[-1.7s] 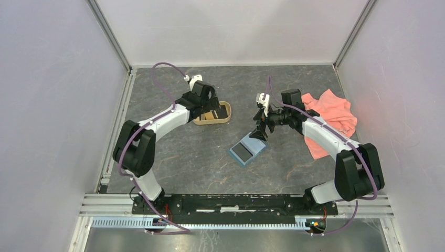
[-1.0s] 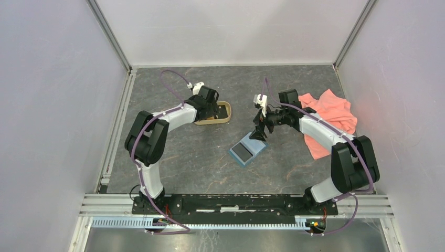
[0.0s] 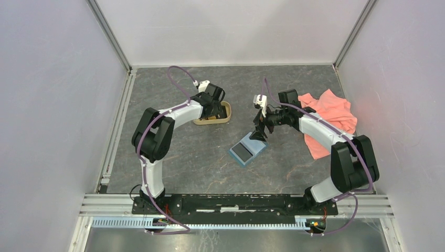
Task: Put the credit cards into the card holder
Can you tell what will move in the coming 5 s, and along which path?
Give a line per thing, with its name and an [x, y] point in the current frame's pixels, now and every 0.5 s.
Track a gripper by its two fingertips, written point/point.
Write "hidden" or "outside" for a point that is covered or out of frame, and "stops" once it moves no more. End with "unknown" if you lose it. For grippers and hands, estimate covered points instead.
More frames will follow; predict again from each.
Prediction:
orange credit card: [209, 113] [209, 113] [211, 113] [213, 108] [222, 106] [227, 122] [233, 126] [234, 137] [236, 144] [246, 141] [246, 136]
robot's left gripper: [206, 114]/[217, 111] [206, 114]/[216, 111] [206, 108]/[215, 104] [210, 106]/[216, 101] [222, 105]/[221, 103] [231, 123]/[229, 121] [232, 133]/[236, 135] [234, 143]/[238, 145] [236, 145]/[239, 147] [216, 112]/[225, 121] [207, 125]/[215, 128]
robot's right gripper: [250, 137]/[253, 122] [250, 137]/[253, 122] [250, 138]/[253, 123] [249, 139]/[252, 123] [247, 137]/[247, 121] [253, 139]/[250, 118] [249, 136]/[243, 117] [243, 145]/[239, 137] [240, 142]/[240, 142] [251, 147]/[251, 147] [251, 133]/[251, 133]

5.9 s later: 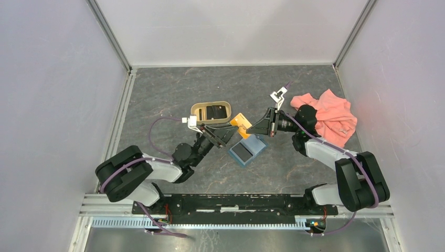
orange credit card: [241, 125] [234, 127] [228, 130] [231, 143] [234, 152] [234, 149] [235, 151] stops
robot's left gripper: [234, 125]/[237, 126] [241, 125]/[241, 125] [225, 131]/[225, 131] [230, 147]/[230, 147] [232, 150]/[232, 150] [232, 153]/[232, 153] [234, 149]/[234, 149] stops
robot's right gripper: [247, 130]/[247, 130] [247, 131]/[247, 130] [253, 129]/[261, 116] [261, 137]/[265, 134] [264, 142]/[265, 141] [262, 153]/[263, 152] [256, 136]/[257, 131] [252, 151]/[252, 148] stops

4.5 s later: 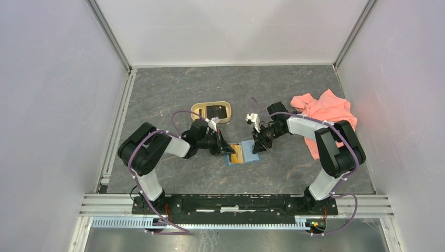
orange credit card: [236, 154] [237, 153] [237, 153] [237, 154] [238, 152] [239, 152] [240, 151] [243, 151] [244, 151] stops
robot's left gripper: [235, 152]/[235, 152] [235, 151]/[235, 151] [236, 152]/[236, 152] [235, 152]/[235, 152] [236, 151]/[236, 151] [238, 151]/[238, 151] [239, 149]/[239, 149] [241, 150]/[241, 150] stops
robot's right gripper: [253, 152]/[253, 150] [252, 152]/[253, 150] [252, 152]/[253, 150] [252, 152]/[253, 150] [252, 152]/[253, 150] [252, 152]/[252, 150] [252, 152]/[252, 150] [252, 152]/[252, 150] [249, 153]/[249, 151] [240, 161]/[240, 159] [236, 156]/[236, 156]

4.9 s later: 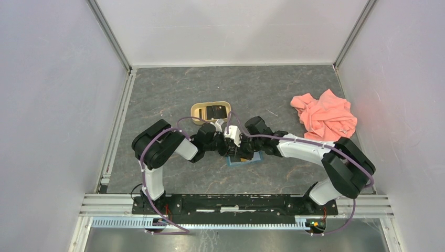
robot's left gripper: [243, 151]/[244, 150] [243, 150]/[244, 149] [243, 150]/[244, 149] [243, 150]/[245, 148] [242, 150]/[243, 150] [242, 150]/[242, 150] [244, 150]/[244, 150] [246, 149]/[246, 149] [239, 144]/[241, 143] [208, 131]/[219, 133] [207, 145]/[220, 144]
robot's right gripper: [235, 156]/[235, 156] [237, 155]/[237, 155] [241, 154]/[241, 154] [243, 152]/[243, 152] [251, 147]/[251, 146] [252, 151]/[252, 151] [252, 150]/[252, 150] [254, 148]/[254, 147] [255, 148]/[256, 145] [254, 147]/[255, 139] [251, 147]/[255, 140]

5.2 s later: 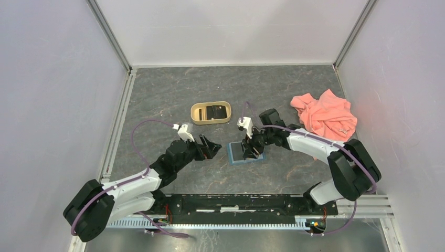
robot's left gripper: [207, 146]/[220, 145] [211, 143]/[223, 142] [227, 148]/[237, 147] [238, 150]/[243, 149] [243, 152]/[245, 152] stops
robot's right gripper: [243, 155]/[245, 147] [256, 144]/[260, 138] [253, 146]/[257, 141] stops

